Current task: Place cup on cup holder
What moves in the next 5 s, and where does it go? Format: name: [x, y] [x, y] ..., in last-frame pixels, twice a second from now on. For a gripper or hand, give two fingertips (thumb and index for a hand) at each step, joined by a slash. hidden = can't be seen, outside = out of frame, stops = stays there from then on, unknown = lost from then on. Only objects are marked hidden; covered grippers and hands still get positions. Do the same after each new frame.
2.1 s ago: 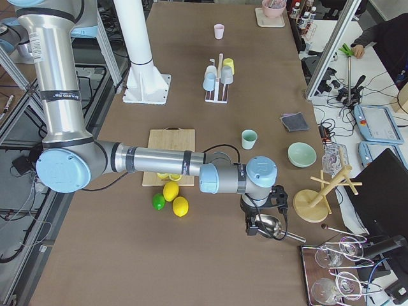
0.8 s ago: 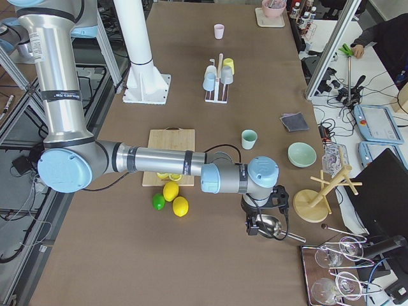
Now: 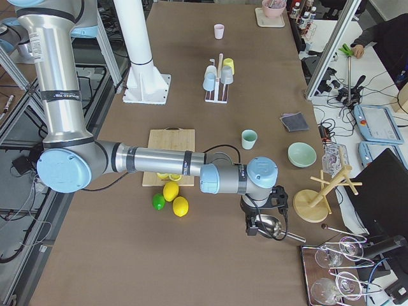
hand on the left: [354, 53]/[358, 57] [354, 53]/[358, 57] [367, 51]/[367, 55] [377, 49]/[375, 53] outside outside outside outside outside outside outside
robot's left gripper: outside outside outside outside outside outside outside/[233, 7] [242, 9]/[237, 17] [241, 11]/[236, 20] [239, 16]/[234, 23] [229, 21]/[223, 28]
robot's right gripper: [246, 208]/[249, 231] [245, 208]/[248, 231] [245, 207]/[248, 230] [245, 207]/[248, 230] [246, 206]/[249, 229] [246, 205]/[249, 228] [249, 190]/[252, 212] [245, 152]/[249, 170] [245, 131]/[251, 146] [258, 122]/[263, 136] [271, 122]/[277, 135]

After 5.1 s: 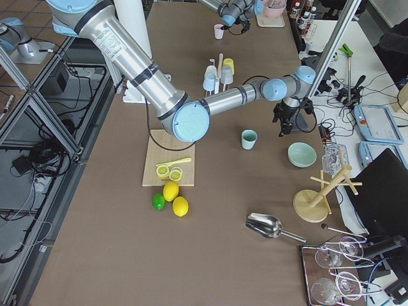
robot's left gripper: [227, 22]/[221, 28] [226, 22]/[219, 28] [227, 28]/[219, 33] [227, 29]/[218, 34] [225, 28]/[216, 33] [222, 27]/[214, 31] [220, 26]/[213, 30] [225, 24]/[220, 28] [228, 29]/[223, 32] [228, 33]/[222, 35] [224, 33]/[217, 35]
robot's right gripper: [274, 123]/[279, 136] [270, 126]/[275, 140] [259, 127]/[262, 140] [253, 130]/[258, 143] [252, 133]/[258, 147] [252, 135]/[258, 148] [251, 138]/[258, 151] [250, 140]/[256, 154] [249, 139]/[255, 153] [248, 140]/[253, 153] [246, 141]/[250, 155]

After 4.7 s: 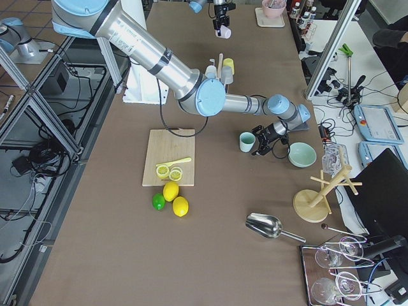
mint green cup: [247, 142] [247, 142] [247, 142] [248, 140] [248, 139] [251, 135] [263, 124] [272, 117] [281, 110] [288, 102] [288, 94]
pink cup: [223, 32] [219, 29] [215, 29] [212, 33] [210, 37] [209, 41] [211, 47] [211, 49] [211, 51] [212, 52] [211, 55]
robot's left gripper: [226, 34]/[220, 36] [223, 31]/[216, 33] [219, 29]/[211, 31] [212, 33]/[205, 35] [210, 39]/[203, 42] [216, 42]/[209, 45] [217, 47]/[210, 52] [217, 49]/[210, 53] [217, 52]/[210, 56] stops
robot's right gripper: [247, 140]/[252, 154] [245, 142]/[249, 155] [244, 140]/[247, 154] [243, 139]/[246, 153] [242, 140]/[244, 150] [248, 134]/[250, 144] [261, 124]/[265, 134] [274, 119]/[279, 129] [286, 111]/[292, 120] [291, 100]/[297, 110] [291, 90]/[297, 100]

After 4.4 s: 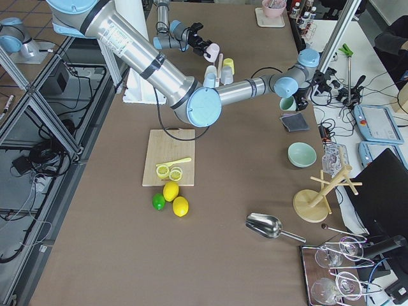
mint green cup: [288, 103] [288, 95] [289, 86] [289, 77] [277, 72] [264, 68] [251, 63] [240, 64] [236, 65] stops
pink cup: [212, 52] [211, 54] [210, 56] [210, 59] [210, 60] [211, 62] stops
robot's left gripper: [217, 53]/[211, 57] [218, 54]/[211, 58] [218, 56]/[211, 60] [217, 56]/[210, 60] [218, 54]/[209, 59] [216, 46]/[208, 50] [221, 43]/[214, 49] [233, 37]/[230, 43] [234, 16]/[235, 22] [225, 2]/[225, 8] outside
robot's right gripper: [291, 101]/[297, 111] [291, 92]/[297, 101] [290, 80]/[297, 90] [287, 71]/[294, 80] [273, 68]/[280, 77] [260, 60]/[267, 68] [249, 57]/[256, 65] [236, 58]/[244, 66] [231, 60]/[238, 68] stops

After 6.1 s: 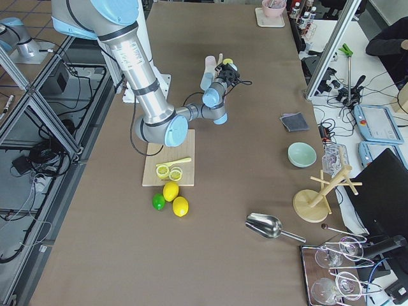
mint green cup: [231, 70] [230, 71] hidden hidden [225, 82] stops
robot's right gripper: [228, 64]/[236, 72] [227, 64]/[235, 72] [227, 64]/[236, 73] [230, 63]/[241, 74] [255, 72]/[264, 85] [269, 90]/[275, 105] [256, 109]/[258, 123] [241, 129]/[241, 143] [237, 152]/[239, 168] [227, 182]/[228, 202] [217, 201]/[216, 224]

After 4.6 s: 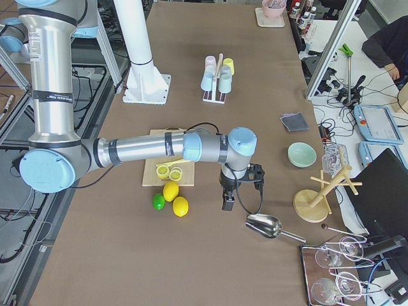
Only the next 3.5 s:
robot's right gripper: [224, 187]/[225, 208] [217, 201]/[215, 224] [215, 203]/[213, 227] stops

